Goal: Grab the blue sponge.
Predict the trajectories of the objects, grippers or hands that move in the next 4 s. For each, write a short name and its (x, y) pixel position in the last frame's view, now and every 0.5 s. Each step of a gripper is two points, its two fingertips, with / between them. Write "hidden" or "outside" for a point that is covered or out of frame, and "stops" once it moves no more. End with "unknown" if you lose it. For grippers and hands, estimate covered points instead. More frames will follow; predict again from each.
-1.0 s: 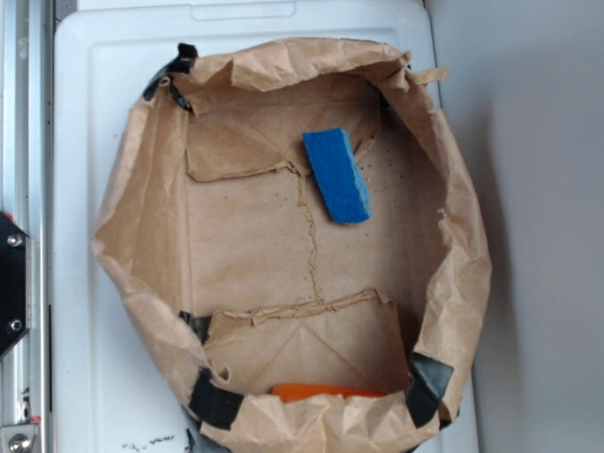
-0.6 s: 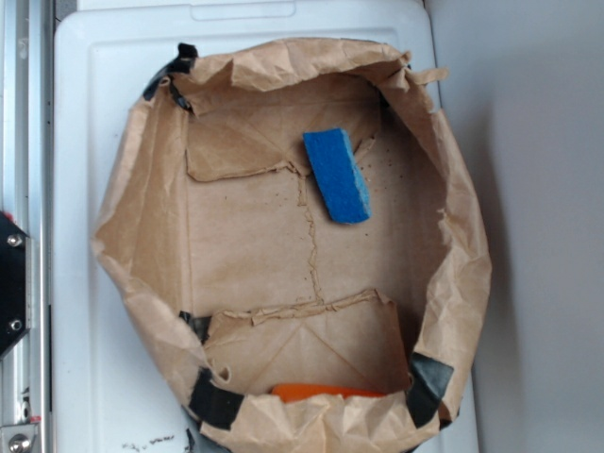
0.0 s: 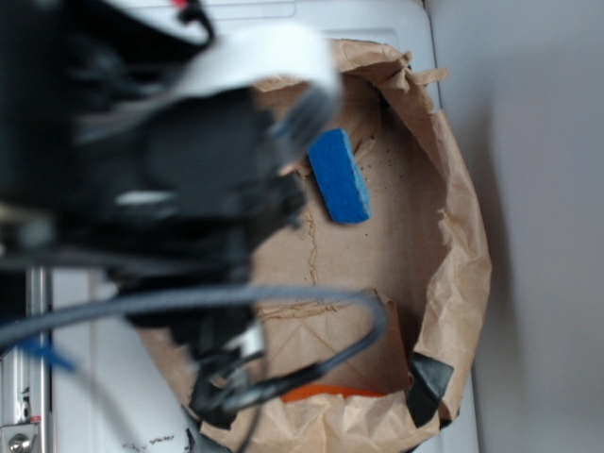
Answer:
robot's right gripper: (164, 185)/(202, 318) (197, 171)/(246, 295) (199, 171)/(248, 294) (234, 156)/(300, 245) (271, 148)/(348, 201) (286, 144)/(363, 192) (286, 144)/(363, 192) (285, 139)/(365, 174) (290, 132)/(369, 162)

